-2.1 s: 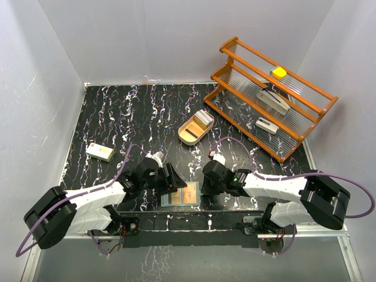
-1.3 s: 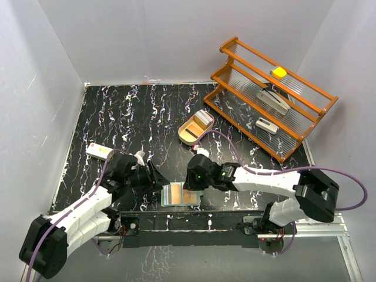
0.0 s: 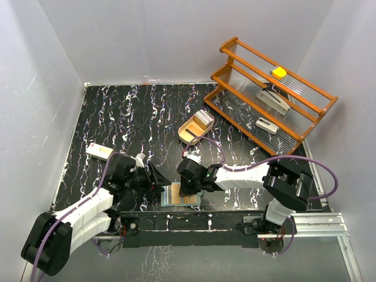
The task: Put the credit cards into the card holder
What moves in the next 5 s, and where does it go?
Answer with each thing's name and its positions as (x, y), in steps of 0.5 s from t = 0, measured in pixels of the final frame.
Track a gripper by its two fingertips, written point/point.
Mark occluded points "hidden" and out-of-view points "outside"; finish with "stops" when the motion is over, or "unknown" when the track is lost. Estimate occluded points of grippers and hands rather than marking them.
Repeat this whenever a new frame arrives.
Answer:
robot's left gripper: (164, 189)/(170, 183) (166, 190)/(172, 183) (169, 187)/(174, 179) (175, 189)/(179, 181) (180, 191)/(185, 184) (171, 187)/(179, 182) (157, 189)/(173, 185) (155, 190)/(172, 187) (155, 190)/(172, 187) (154, 192)/(172, 188) (158, 194)/(171, 191)
robot's right gripper: (180, 193)/(181, 193) (180, 193)/(181, 193) (177, 194)/(179, 194) (179, 193)/(181, 193) (189, 184)/(195, 183) (196, 156)/(206, 154) (194, 123)/(206, 119) (196, 119)/(207, 113) (200, 118)/(206, 113) (202, 116)/(204, 114) (199, 115)/(200, 114)

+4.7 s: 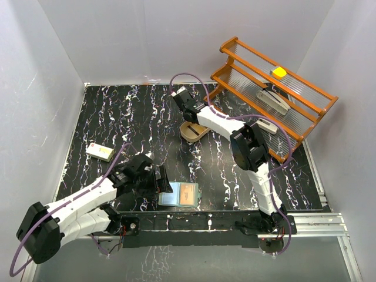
light green card holder with clear sleeves: (179, 194) (179, 194) (183, 194) (186, 193) stops
orange credit card: hidden (203, 123) (196, 152) (188, 179) (189, 186) (190, 188) (190, 192) stops
robot's left gripper: (154, 195)/(172, 191) (157, 195)/(169, 191) (160, 197)/(169, 194) (169, 198)/(174, 196) (167, 197)/(168, 197) (168, 198)/(168, 198) stops
robot's right gripper: (201, 116)/(202, 115) (199, 113)/(201, 113) (201, 143)/(203, 143) (190, 174)/(191, 174) (190, 180)/(191, 180) (190, 182)/(192, 182) (193, 186)/(194, 186) (193, 188)/(194, 188) (192, 187)/(193, 187) stops

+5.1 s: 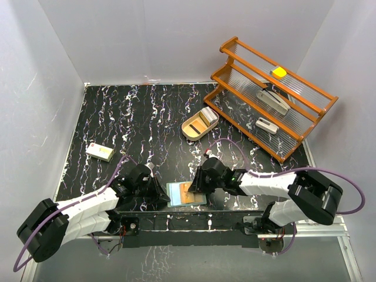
orange credit card: (187, 193) (181, 194) (180, 194) stops
robot's left gripper: (169, 200)/(170, 199) (169, 200)/(170, 199) (169, 200)/(170, 200) (168, 200)/(171, 198) (163, 190)/(179, 184) (164, 180)/(180, 181) (164, 184)/(179, 187) (162, 182)/(178, 185) (158, 176)/(176, 180) stops
robot's right gripper: (189, 190)/(193, 190) (183, 191)/(188, 192) (181, 192)/(186, 192) (182, 192)/(187, 192) (184, 150)/(192, 149) (194, 122)/(206, 118) (202, 119)/(213, 113) (204, 120)/(214, 113) (206, 118)/(213, 113) (206, 117)/(211, 114) (207, 116)/(210, 114)

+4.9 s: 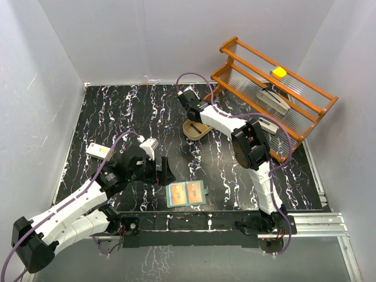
orange credit card with black stripe: hidden hidden hidden (205, 120) (201, 126) (185, 146) (179, 158) (177, 165) (177, 176) (179, 186) (181, 189)
robot's left gripper: (158, 175)/(175, 178) (158, 176)/(175, 178) (158, 176)/(176, 178) (158, 182)/(175, 182) (160, 182)/(174, 179) (169, 171)/(176, 165) (174, 162)/(176, 160) (176, 163)/(176, 163) (174, 177)/(175, 177) (177, 188)/(177, 187) (179, 190)/(179, 190)
robot's right gripper: (207, 116)/(210, 114) (207, 115)/(208, 114) (204, 116)/(206, 115) (202, 115)/(204, 114) (194, 125)/(196, 124) (186, 146)/(187, 146) (181, 157)/(182, 157) (186, 164)/(188, 165) (194, 174)/(201, 176) (201, 181)/(213, 181) (202, 187)/(210, 186)

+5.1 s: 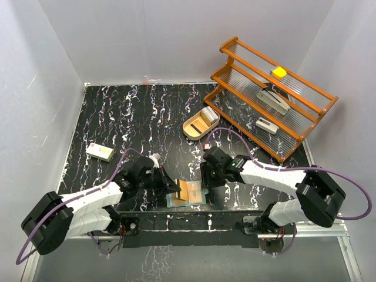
robot's right gripper: (202, 187)/(209, 186) (204, 188)/(207, 187) (205, 189)/(208, 188) (206, 191)/(209, 191) (206, 192)/(209, 191) (206, 192)/(208, 191) (206, 192)/(208, 192) stops

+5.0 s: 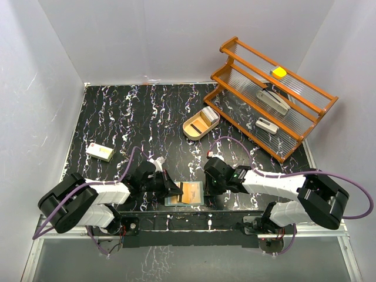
robot's left gripper: (182, 192)/(183, 192) (181, 192)/(182, 191) (181, 192)/(182, 191) (182, 191)/(183, 191) (181, 191)/(184, 190) (174, 188)/(182, 184) (177, 189)/(185, 185) (184, 191)/(190, 187) (183, 186)/(192, 181) (159, 192)/(176, 186) (161, 194)/(178, 188)

